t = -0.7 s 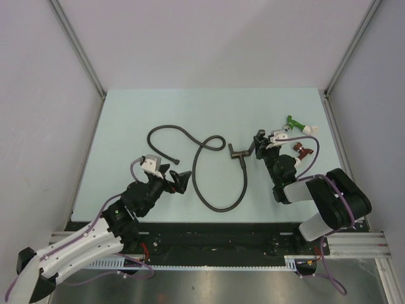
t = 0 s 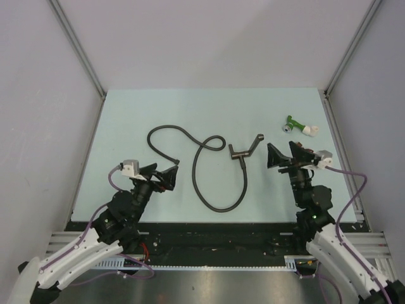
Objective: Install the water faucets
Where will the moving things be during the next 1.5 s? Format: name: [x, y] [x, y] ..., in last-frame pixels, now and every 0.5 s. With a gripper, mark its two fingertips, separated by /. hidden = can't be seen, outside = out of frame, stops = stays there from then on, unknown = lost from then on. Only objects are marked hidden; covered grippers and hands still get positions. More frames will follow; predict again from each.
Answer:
robot's left gripper: [157, 164]/[176, 165] [144, 163]/[161, 161] [104, 163]/[119, 161] [98, 165]/[120, 158]
robot's right gripper: [269, 143]/[290, 141] [292, 151]/[313, 153] [313, 153]/[340, 154] [308, 155]/[337, 156]

